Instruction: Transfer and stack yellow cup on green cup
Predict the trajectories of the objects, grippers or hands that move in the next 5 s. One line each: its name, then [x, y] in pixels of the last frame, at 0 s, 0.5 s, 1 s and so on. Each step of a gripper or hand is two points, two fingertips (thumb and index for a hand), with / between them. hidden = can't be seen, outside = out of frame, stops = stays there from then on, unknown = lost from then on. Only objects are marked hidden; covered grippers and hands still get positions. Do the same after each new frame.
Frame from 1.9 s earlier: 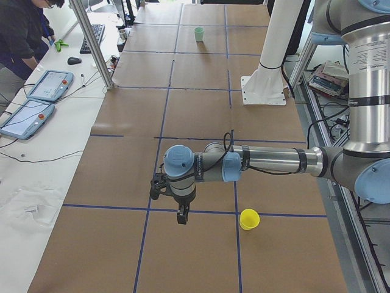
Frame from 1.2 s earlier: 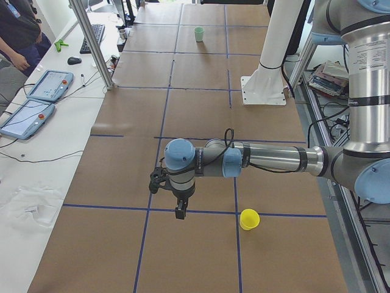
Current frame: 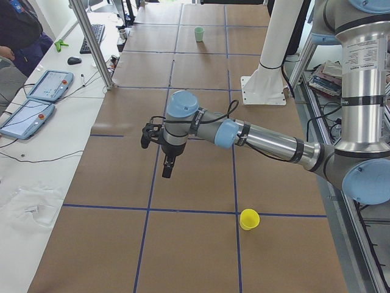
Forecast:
human hand on the left: [14, 54]/[13, 59] [20, 44]/[19, 49] [26, 34]/[25, 39] [14, 37]/[14, 41] [3, 40]/[4, 44] outside outside outside outside outside outside
robot's left gripper: [166, 177]/[170, 158] [183, 153]/[180, 137] [204, 156]/[195, 145] [228, 168]/[213, 162] [244, 170]/[225, 168] [246, 183]/[227, 183] [250, 193]/[230, 194] [252, 205]/[232, 205] [252, 209]/[232, 209] [252, 214]/[233, 214] [254, 219]/[234, 219]

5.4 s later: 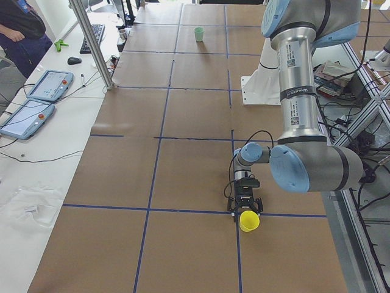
yellow cup: [249, 221] [250, 222] [250, 224] [240, 226] [229, 229] [218, 232] [194, 230] [167, 217] [140, 189] [117, 150] [111, 105]
human hand on the left: [23, 35]/[22, 39] [20, 35]/[19, 39] [17, 35]/[15, 38] [14, 39]/[13, 42] [12, 43]/[10, 46] [10, 47]/[7, 51] [26, 45]/[25, 49] [37, 49]/[37, 53] [35, 63]/[34, 66] [34, 71]/[33, 74] [34, 71]/[32, 74]
human hand on the right: outside outside outside outside outside outside outside [39, 38]/[40, 40] [33, 48]/[31, 48] [27, 56]/[23, 54] [25, 58]/[21, 56]
robot's left gripper: [256, 223]/[236, 223] [257, 230]/[237, 229] [257, 234]/[238, 233] [259, 240]/[243, 240] [254, 246]/[237, 244] [229, 246]/[211, 243] [203, 247]/[186, 241] [171, 241]/[155, 232] [144, 221]/[134, 208] [116, 164]/[112, 149] [105, 108]/[107, 96]

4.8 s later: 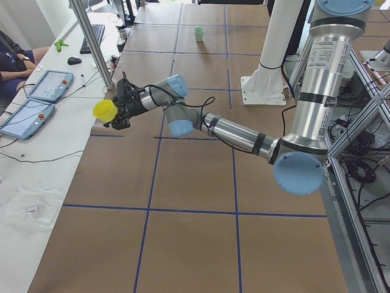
yellow cup: [105, 111] [122, 92] [138, 73] [153, 59] [162, 58] [167, 58] stops
human hand on the right: [24, 58]/[18, 56] [27, 59]/[25, 58] [30, 59]/[32, 61] [32, 60]/[37, 63] stops
robot's left gripper: [105, 125]/[105, 111] [115, 81]/[120, 71] [135, 72]/[139, 64] [149, 68]/[151, 60] [160, 67]/[162, 60] [163, 68]/[164, 61] stops
robot's right gripper: [198, 3]/outside [194, 4]/outside [185, 8]/[183, 4] [177, 13]/[176, 9] [172, 18]/[174, 14] [165, 26]/[167, 21] [157, 36]/[160, 30] [157, 46]/[160, 39] [161, 53]/[163, 45] [163, 55]/[165, 47] [164, 56]/[166, 48]

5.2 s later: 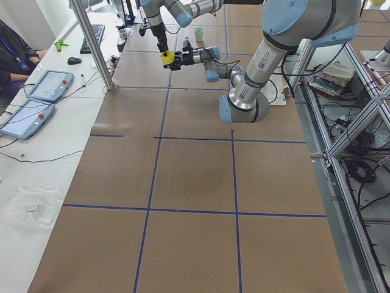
yellow cup: [168, 57] [167, 57] [167, 57] [167, 57] [164, 52] [159, 41] [154, 30] [159, 22] [167, 14] [177, 10] [189, 11]
robot's left gripper: [164, 67]/[165, 60] [164, 67]/[165, 60] [164, 67]/[165, 60] [164, 67]/[165, 60] [164, 70]/[166, 61] [165, 72]/[166, 64] [162, 69]/[165, 61] [150, 72]/[155, 64] [145, 91]/[150, 83] [152, 102]/[156, 93] [149, 113]/[154, 100]
robot's right gripper: [165, 56]/[166, 49] [166, 54]/[166, 52] [166, 54]/[166, 53] [167, 54]/[167, 54] [165, 49]/[165, 49] [157, 34]/[157, 34] [152, 23]/[152, 23] [158, 16]/[158, 16] [164, 8]/[164, 8] [176, 3]/[176, 3] [190, 5]/[189, 5]

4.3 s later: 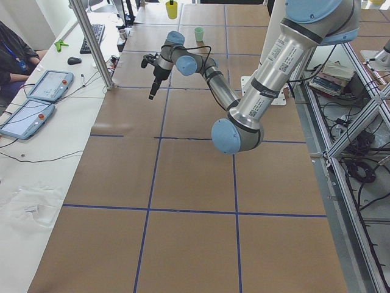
yellow cup: [172, 9] [185, 11] [194, 13] [196, 16] [197, 20] [198, 24] [198, 29] stops
robot's left gripper: [150, 99]/[154, 90] [148, 108]/[154, 97] [151, 119]/[156, 104] [152, 119]/[157, 104] [152, 119]/[157, 104] [152, 119]/[157, 104] [152, 119]/[157, 104] [152, 118]/[157, 103] [154, 130]/[161, 116] [150, 165]/[160, 149] [170, 204]/[176, 183]
robot's right gripper: [170, 4]/[170, 4] [186, 4]/[186, 4] [193, 7]/[193, 7] [194, 12]/[194, 12] [196, 16]/[196, 16] [196, 18]/[196, 17] [196, 19]/[196, 19] [195, 20]/[194, 17] [192, 8]/[190, 3] [196, 1]/outside [197, 2]/outside

